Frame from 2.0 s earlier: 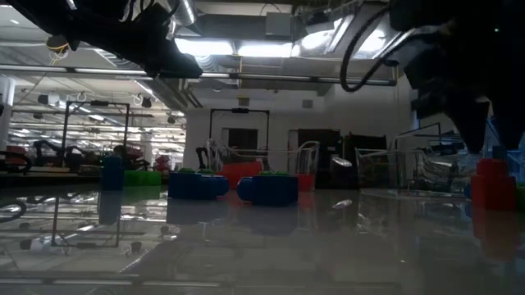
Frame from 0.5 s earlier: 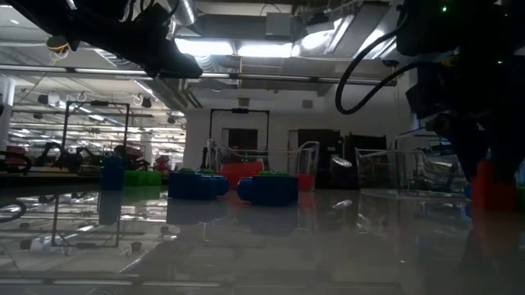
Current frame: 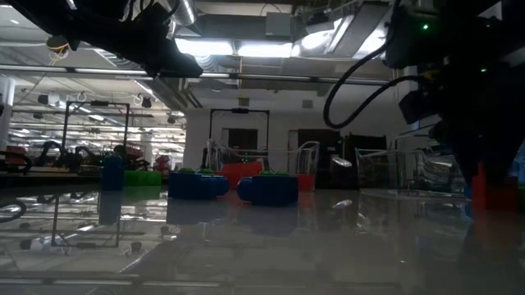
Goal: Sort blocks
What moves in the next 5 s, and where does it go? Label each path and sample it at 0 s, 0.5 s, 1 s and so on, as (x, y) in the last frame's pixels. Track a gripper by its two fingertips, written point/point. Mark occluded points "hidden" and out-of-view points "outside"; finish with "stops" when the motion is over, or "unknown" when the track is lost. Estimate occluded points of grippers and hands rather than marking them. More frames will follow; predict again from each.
red toy block: (495, 186) (491, 186) (482, 185) (465, 174) (448, 163) (380, 119) (315, 105) (303, 143) (295, 168) (295, 171) (295, 174)
robot's left gripper: (199, 75)/(201, 72) (199, 75)/(201, 72) (199, 75)/(201, 72) (199, 75)/(201, 72) (199, 75)/(201, 72) (199, 75)/(201, 72) (199, 74)/(201, 72) (199, 74)/(201, 72) (199, 75)/(201, 72) (204, 62)/(205, 58) (205, 45)/(206, 39)
robot's right gripper: (495, 178)/(473, 180) (484, 178)/(464, 177) (483, 180)/(466, 178) (486, 179)/(471, 178) (475, 172)/(460, 171) (373, 102)/(365, 102) (301, 89)/(300, 85) (296, 120)/(297, 114) (294, 123)/(297, 113) (289, 97)/(281, 84) (298, 115)/(283, 93)

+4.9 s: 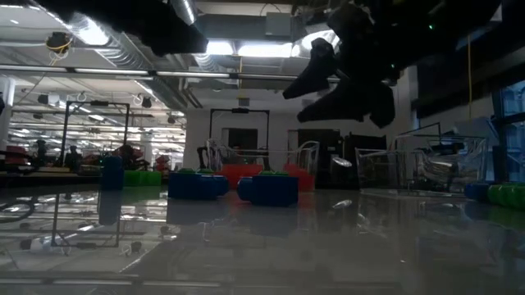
robot's left gripper: (206, 47)/(206, 42) (180, 29)/(178, 17) (45, 65)/(48, 59) outside outside outside outside outside (8, 167)/(34, 167) (1, 191)/(28, 191) (10, 193)/(22, 194)
robot's right gripper: (295, 109)/(282, 89) (310, 132)/(292, 108) (311, 130)/(292, 106) (311, 130)/(292, 106) (311, 138)/(291, 113) stops

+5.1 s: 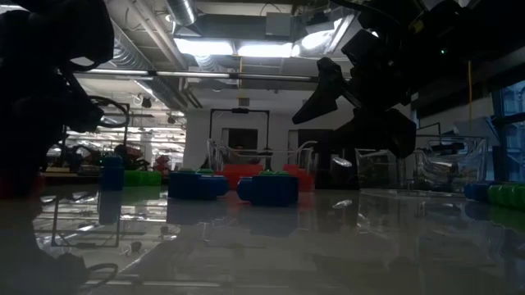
red toy block: (11, 184) (41, 156) (175, 95) (225, 98) (235, 116) (238, 119) (229, 166) stops
robot's left gripper: (11, 193)/(23, 194) (54, 166)/(65, 161) (184, 103)/(194, 94) (232, 99)/(240, 94) (240, 113)/(249, 111) (240, 117)/(250, 115) (239, 111)/(252, 109) (227, 70)/(232, 60) (153, 69)/(150, 44) (85, 58)/(54, 8) outside

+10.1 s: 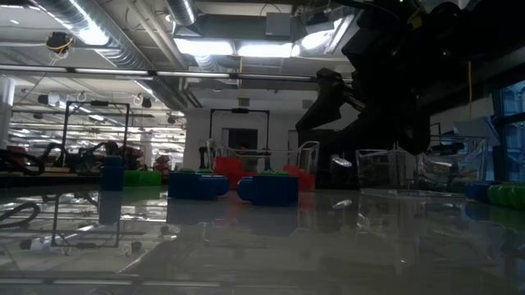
red toy block: hidden hidden hidden hidden hidden hidden (89, 21) (231, 63) (235, 92) (240, 121) (235, 162)
robot's left gripper: outside outside outside outside outside outside (106, 29)/outside (235, 65)/(240, 59) (238, 92)/(246, 91) (242, 121)/(250, 120) (234, 131)/(247, 130)
robot's right gripper: (316, 142)/(293, 122) (314, 150)/(292, 129) (315, 151)/(292, 130) (314, 150)/(292, 129) (314, 150)/(292, 129) (319, 151)/(295, 131) (330, 132)/(303, 115) (322, 133)/(297, 117) (318, 142)/(294, 125) stops

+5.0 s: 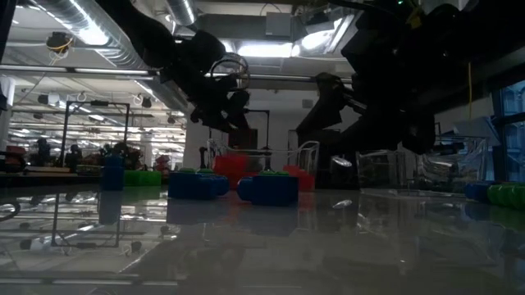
robot's left gripper: (234, 131)/(247, 130) (242, 92)/(252, 89) (195, 65)/(192, 49) (68, 53)/(47, 7) outside outside outside outside outside outside outside

